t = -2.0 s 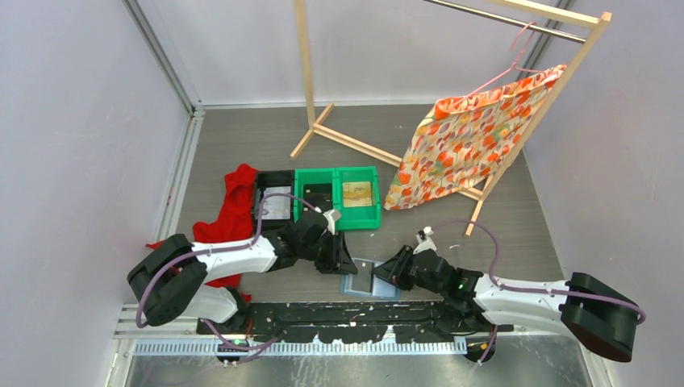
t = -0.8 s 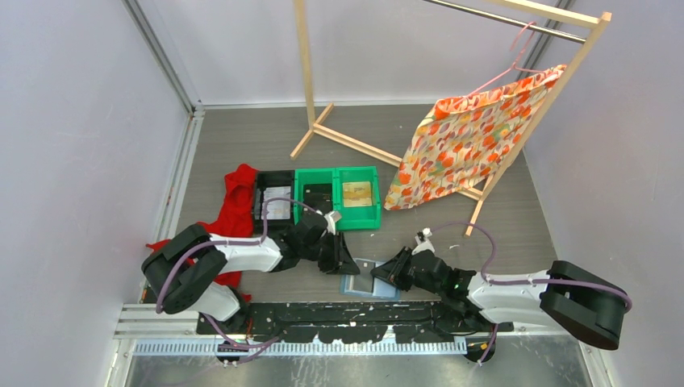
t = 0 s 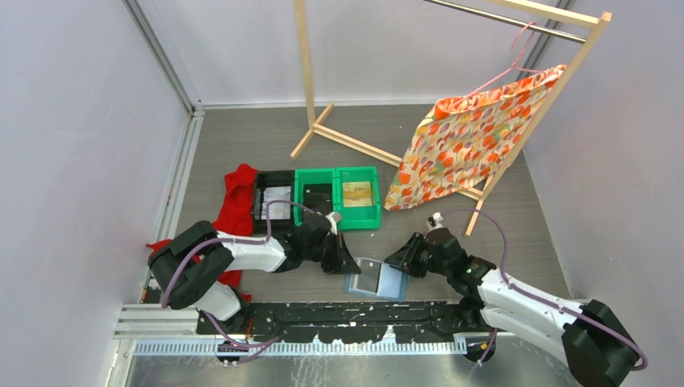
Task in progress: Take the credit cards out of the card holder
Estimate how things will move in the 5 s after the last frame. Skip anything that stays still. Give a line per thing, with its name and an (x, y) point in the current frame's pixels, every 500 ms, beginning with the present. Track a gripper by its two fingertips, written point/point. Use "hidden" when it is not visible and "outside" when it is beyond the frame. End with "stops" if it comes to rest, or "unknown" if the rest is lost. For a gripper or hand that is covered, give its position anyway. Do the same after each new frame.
robot's left gripper: (359, 269)/(359, 269) (346, 267)/(347, 267) (343, 268)/(343, 268) (341, 269)/(342, 269) (336, 265)/(337, 265) (340, 263)/(342, 262) (349, 266)/(352, 264) (352, 266)/(354, 265) stops
robot's right gripper: (386, 261)/(390, 264) (381, 255)/(386, 258) (395, 279)/(400, 281) (398, 282)/(403, 284) (398, 264)/(405, 265) (372, 264)/(378, 265) (374, 269)/(379, 271) (370, 267)/(373, 269) (370, 268)/(373, 270) (371, 268)/(374, 270) (378, 265)/(381, 266)

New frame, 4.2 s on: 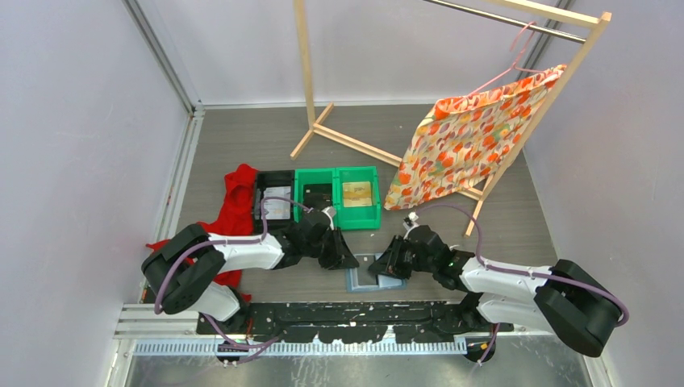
blue card holder: (376, 272) (378, 272) (380, 272) stops
black credit card: (367, 270) (369, 270) (371, 270) (373, 269) (374, 269) (377, 268) (377, 267) (377, 267) (380, 264) (384, 263) (385, 268)
robot's right gripper: (370, 268)/(373, 270) (376, 263)/(379, 265) (377, 266)/(380, 267) (380, 265)/(384, 268) (381, 267)/(383, 269) (385, 266)/(386, 267) (386, 265)/(387, 266) (385, 262)/(386, 262) (387, 264)/(387, 264) (389, 255)/(389, 255) (394, 267)/(394, 267)

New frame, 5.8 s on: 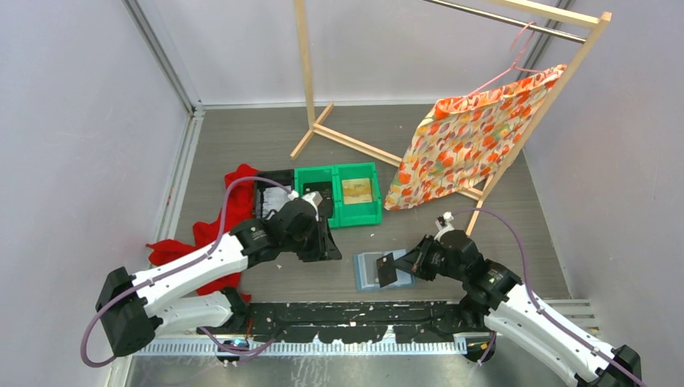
black credit card: (386, 269) (378, 260) (372, 255) (368, 252) (355, 242) (298, 210) hidden hidden hidden hidden hidden
robot's left gripper: (332, 257)/(341, 256) (341, 264)/(357, 259) (360, 259)/(371, 253) (369, 254)/(372, 250) (360, 244)/(360, 244) (301, 208)/(301, 208) (313, 189)/(313, 188) (315, 189)/(315, 188) (319, 192)/(319, 192) (321, 199)/(322, 191) (321, 199)/(323, 188)
robot's right gripper: (394, 265)/(394, 265) (387, 255)/(387, 255) (381, 250)/(381, 250) (378, 248)/(378, 248) (378, 245)/(387, 258) (391, 228)/(411, 237) (395, 232)/(416, 241) (401, 239)/(424, 248) stops

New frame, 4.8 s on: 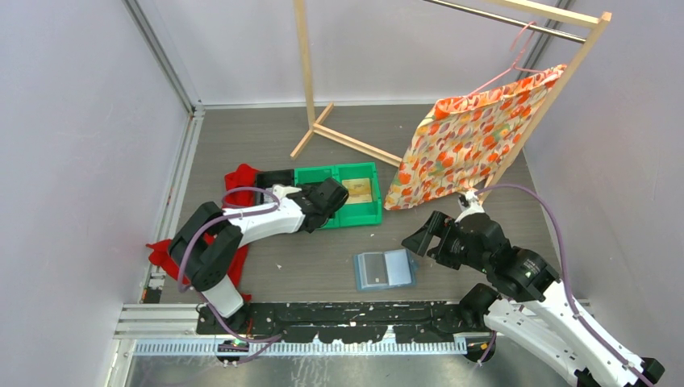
robot's left gripper: (322, 200)/(324, 190) (319, 198)/(322, 187) (347, 216)/(356, 210) (366, 258)/(373, 255) (367, 268)/(372, 266) (369, 266)/(374, 264) (376, 261)/(381, 260) (390, 266)/(395, 265) (376, 258)/(383, 257) (368, 267)/(377, 266) (369, 269)/(379, 267)
robot's right gripper: (403, 243)/(426, 252) (403, 243)/(426, 252) (399, 255)/(416, 261) (386, 262)/(392, 264) (391, 266)/(391, 266) (408, 266)/(408, 266) (411, 269)/(411, 269) (412, 268)/(413, 268) (408, 263)/(409, 263) stops

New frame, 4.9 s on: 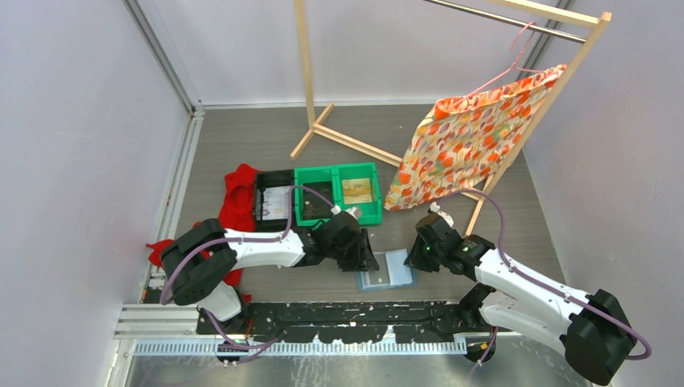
robot's left gripper: (368, 269)/(378, 267) (377, 266)/(386, 264) (376, 264)/(386, 262) (370, 267)/(380, 266) (373, 268)/(383, 266) (379, 263)/(389, 262) (384, 264)/(393, 263) (387, 263)/(396, 262) stops
robot's right gripper: (406, 263)/(407, 263) (407, 265)/(408, 265) (406, 264)/(408, 265) (415, 265)/(417, 266) (419, 267)/(420, 267) (419, 267)/(420, 267) (414, 261)/(418, 262) (406, 254)/(413, 258) (396, 264)/(408, 268) (389, 272)/(401, 274) (389, 271)/(401, 273)

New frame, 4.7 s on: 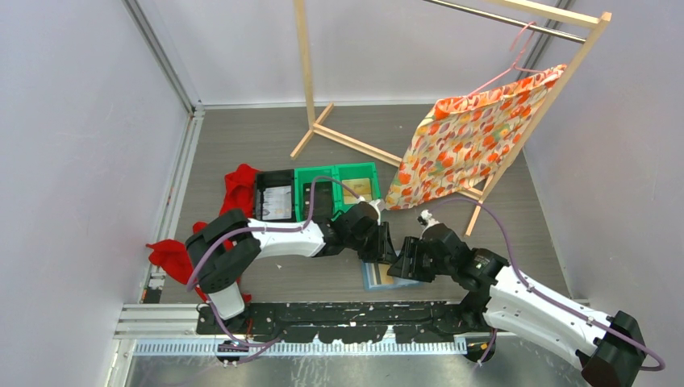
robot's left gripper: (391, 262)/(398, 262) (390, 263)/(398, 262) (391, 263)/(398, 262) (391, 263)/(399, 262) (389, 263)/(400, 262) (388, 259)/(399, 259) (381, 264)/(390, 264) (367, 261)/(378, 261) (385, 258)/(394, 258) (380, 265)/(388, 264) (377, 263)/(385, 263)
robot's right gripper: (389, 273)/(401, 275) (389, 271)/(402, 273) (391, 272)/(403, 274) (392, 272)/(404, 274) (394, 273)/(406, 275) (394, 273)/(406, 276) (395, 274)/(408, 277) (405, 259)/(421, 263) (406, 256)/(411, 257) (409, 256)/(414, 258) (396, 259)/(403, 261)

